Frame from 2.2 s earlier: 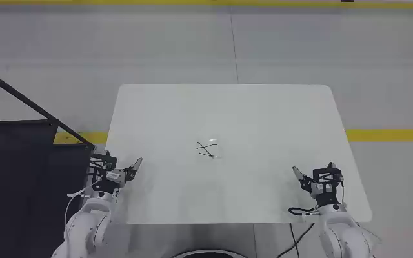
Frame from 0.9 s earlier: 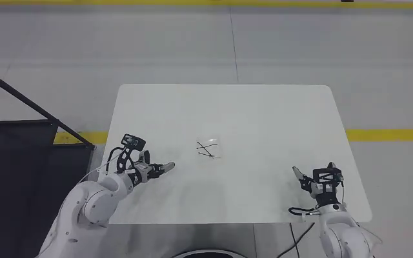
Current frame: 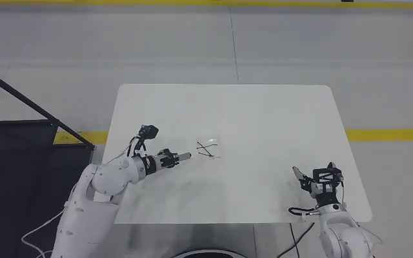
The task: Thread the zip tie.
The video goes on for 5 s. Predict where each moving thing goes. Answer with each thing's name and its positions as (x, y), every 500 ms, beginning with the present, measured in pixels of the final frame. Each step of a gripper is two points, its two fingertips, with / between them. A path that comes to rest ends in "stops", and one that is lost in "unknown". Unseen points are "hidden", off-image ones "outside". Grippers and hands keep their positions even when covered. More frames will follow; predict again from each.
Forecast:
black zip tie: (207, 146) (207, 146) (207, 146) (207, 146) (207, 146) (207, 146) (207, 146) (205, 145) (200, 145) (194, 152) (192, 161)
robot's left gripper: (169, 155)/(191, 155) (174, 155)/(194, 150) (179, 152)/(196, 141) (189, 149)/(198, 143) (192, 148)/(200, 143) (194, 148)/(201, 143) (196, 147)/(201, 144) (198, 146)/(198, 145) (191, 142)/(191, 142) (185, 152)/(185, 152) (180, 161)/(180, 161)
robot's right gripper: (291, 167)/(332, 163) (291, 167)/(332, 163) (291, 167)/(332, 163) (291, 167)/(332, 163) (291, 167)/(332, 163) (291, 167)/(332, 163) (291, 167)/(332, 163) (291, 167)/(332, 163) (291, 167)/(332, 163) (288, 170)/(328, 162) (272, 178)/(309, 160)

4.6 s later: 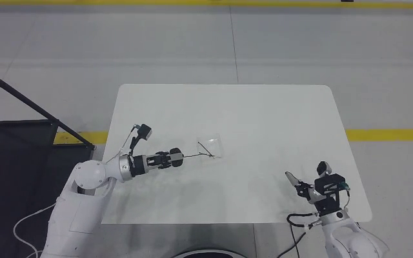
black zip tie: (194, 155) (191, 162) (197, 166) (200, 171) (203, 176) (206, 179) (207, 181) (207, 182) (208, 179) (217, 163) (219, 155)
robot's left gripper: (184, 155)/(184, 155) (180, 161)/(180, 161) (185, 165)/(185, 165) (187, 170)/(187, 170) (190, 173)/(190, 173) (194, 178)/(194, 178) (195, 178)/(195, 178) (195, 180)/(195, 180) (196, 180)/(196, 180) (189, 163)/(182, 167) (197, 160)/(188, 160)
robot's right gripper: (284, 173)/(323, 162) (272, 177)/(309, 160) (247, 191)/(275, 163) (231, 201)/(237, 167) (227, 200)/(230, 170) (222, 191)/(218, 173) (213, 185)/(211, 180) (213, 184)/(212, 181) (214, 182)/(214, 182) (225, 166)/(225, 166) (226, 159)/(226, 159)

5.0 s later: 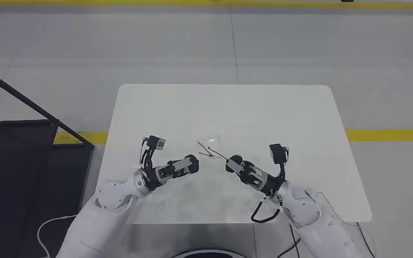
black zip tie: (219, 155) (217, 154) (217, 153) (217, 153) (216, 154) (216, 154) (216, 154) (213, 152) (190, 147) (177, 146) (174, 144)
robot's left gripper: (197, 160)/(188, 160) (201, 159)/(193, 162) (209, 156)/(204, 165) (214, 154)/(213, 157) (216, 152)/(216, 155) (217, 151)/(217, 153) (219, 152)/(219, 152) (216, 149)/(216, 149) (187, 142)/(187, 142) (177, 142)/(177, 142) (177, 142)/(177, 142)
robot's right gripper: (226, 159)/(226, 159) (224, 159)/(224, 159) (224, 158)/(224, 157) (223, 158)/(223, 158) (223, 159)/(223, 159) (223, 159)/(223, 159) (223, 159)/(223, 159) (223, 161)/(224, 156) (213, 177)/(233, 152) (209, 180)/(232, 154) (191, 176)/(221, 149)

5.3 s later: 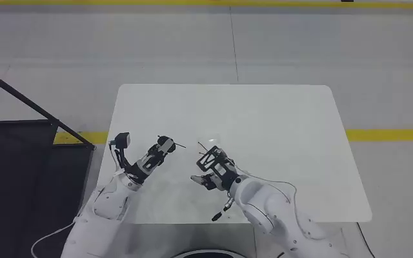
black zip tie: (172, 142) (158, 143) (156, 143) (156, 143) (156, 143) (156, 143) (177, 152) (185, 158) (191, 163) (196, 169) (200, 174)
black zip tie: (207, 155) hidden hidden hidden hidden hidden hidden (207, 163) (206, 167) (205, 173) (204, 178)
robot's left gripper: (172, 138)/(172, 138) (156, 139)/(156, 139) (155, 140)/(155, 140) (155, 140)/(155, 140) (155, 140)/(155, 140) (155, 140)/(155, 140) (178, 149)/(178, 149) (188, 155)/(188, 155) (198, 160)/(198, 161) (206, 171)/(206, 171) (204, 172)/(204, 172)
robot's right gripper: (190, 178)/(220, 150) (184, 167)/(213, 144) (192, 154)/(207, 144) (196, 150)/(200, 147) (197, 149)/(198, 149) (197, 140)/(198, 140) (198, 148)/(198, 147) (208, 163)/(208, 162) (204, 164)/(204, 164) (199, 178)/(199, 178) (199, 178)/(200, 177)

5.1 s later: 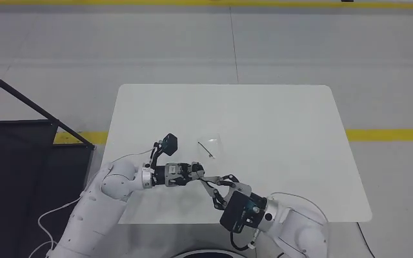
black zip tie: (203, 179) (203, 178) (203, 177) (203, 178) (203, 179) (203, 175) (204, 171) (205, 168) (210, 162) (213, 159) (207, 166)
robot's right gripper: (199, 178)/(199, 178) (199, 175)/(199, 174) (198, 174)/(198, 173) (198, 175)/(198, 175) (198, 177)/(198, 176) (199, 174)/(200, 173) (202, 169)/(202, 169) (207, 165)/(207, 165) (208, 163)/(209, 163) (210, 164)/(210, 163) (205, 176)/(205, 175)

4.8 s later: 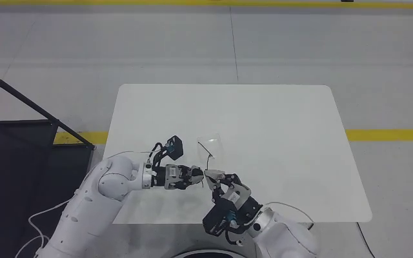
black zip tie: (208, 164) (205, 169) (203, 174) (200, 177) stops
robot's right gripper: (204, 170)/(204, 169) (206, 178)/(206, 177) (206, 178)/(206, 177) (197, 188)/(198, 187) (196, 185)/(196, 185) (196, 184)/(196, 184) (196, 185)/(197, 184) (196, 185)/(196, 185) (195, 186)/(195, 186) (195, 185)/(196, 185) (197, 181)/(197, 181)

